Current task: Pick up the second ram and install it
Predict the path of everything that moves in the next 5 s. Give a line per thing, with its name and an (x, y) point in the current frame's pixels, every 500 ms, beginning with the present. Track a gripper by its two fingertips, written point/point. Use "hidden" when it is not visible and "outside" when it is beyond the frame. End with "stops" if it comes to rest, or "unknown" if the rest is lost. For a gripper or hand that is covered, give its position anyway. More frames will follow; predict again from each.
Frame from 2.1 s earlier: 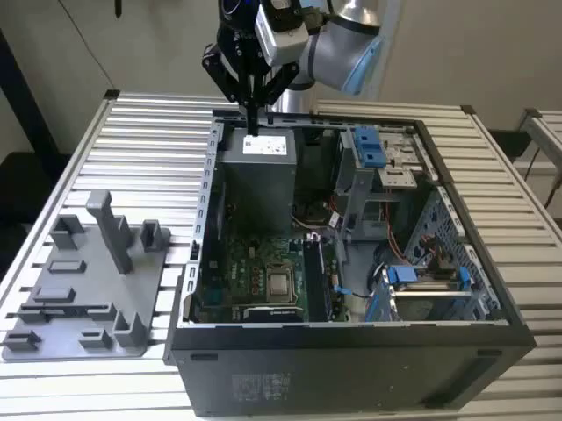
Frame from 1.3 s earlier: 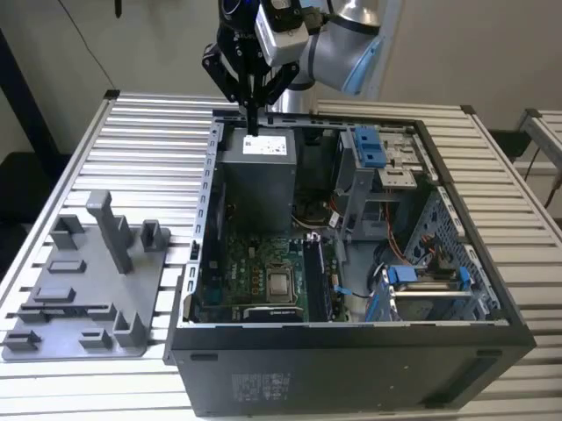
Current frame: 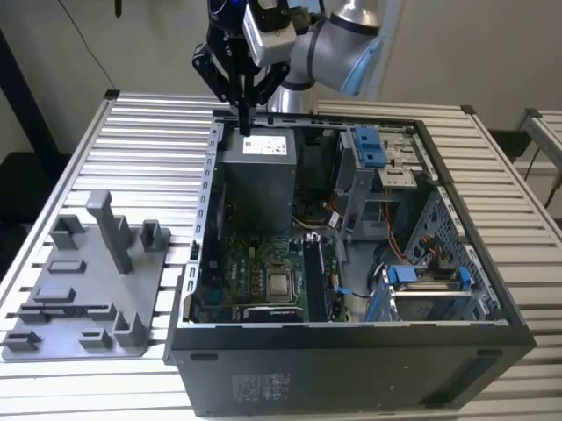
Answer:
black two-finger gripper: (242, 135)/(248, 135) (233, 135)/(238, 135) (223, 135)/(229, 135) (211, 135)/(217, 135) (199, 134)/(205, 134) (187, 134)/(192, 134) (173, 133)/(178, 134) (159, 133)/(164, 134) (145, 133)/(151, 133) (131, 133)/(136, 133) (117, 132)/(122, 133)

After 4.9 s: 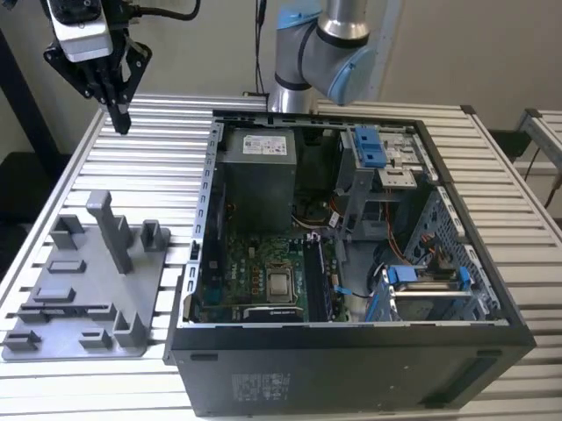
black two-finger gripper: (119, 132)/(125, 133) (105, 132)/(110, 133) (90, 132)/(95, 133) (75, 132)/(80, 133) (59, 133)/(64, 134) (51, 135)/(57, 135) (45, 140)/(50, 141) (39, 148)/(44, 149) (30, 162)/(35, 163) (21, 177)/(26, 178) (12, 191)/(18, 192)

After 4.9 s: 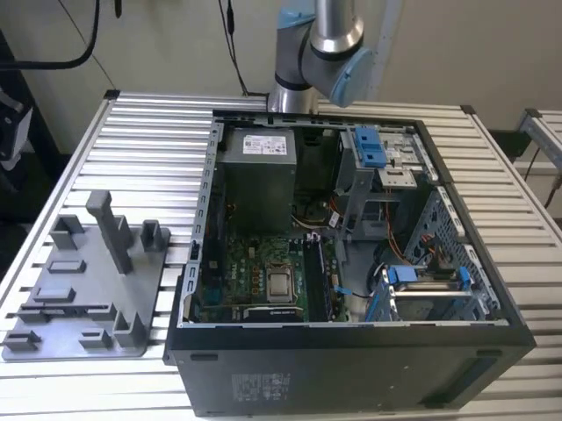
black two-finger gripper: (13, 189)/(18, 190) (10, 196)/(15, 196) (8, 200)/(13, 200) stops

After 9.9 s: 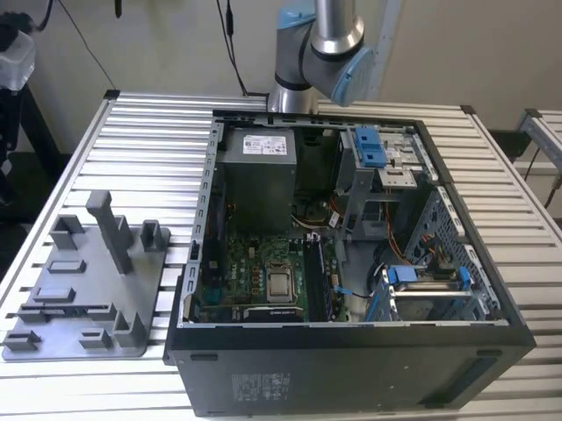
black two-finger gripper: (7, 203)/(11, 200) (8, 203)/(11, 200) (8, 203)/(12, 199) (9, 203)/(12, 199) (10, 203)/(12, 198) (10, 203)/(12, 198) (9, 204)/(13, 197) (5, 208)/(16, 188) (1, 213)/(19, 180) (0, 216)/(21, 175) (0, 216)/(21, 175)

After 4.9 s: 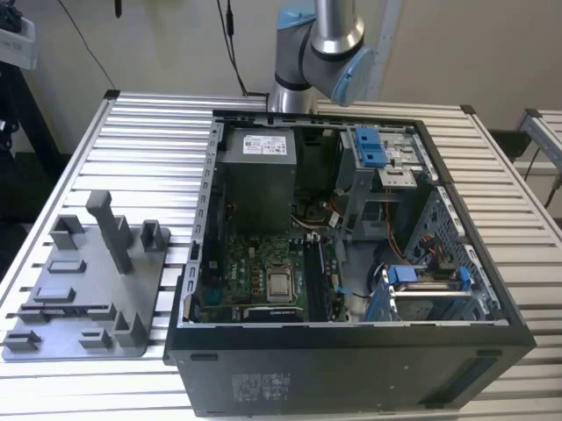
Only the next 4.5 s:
black two-finger gripper: (0, 216)/(21, 175) (0, 217)/(22, 176) (0, 219)/(23, 179) (1, 224)/(25, 183) (3, 229)/(28, 188) (6, 234)/(30, 194) (10, 240)/(32, 199) (13, 245)/(35, 206) (17, 252)/(38, 212) (20, 257)/(40, 218)

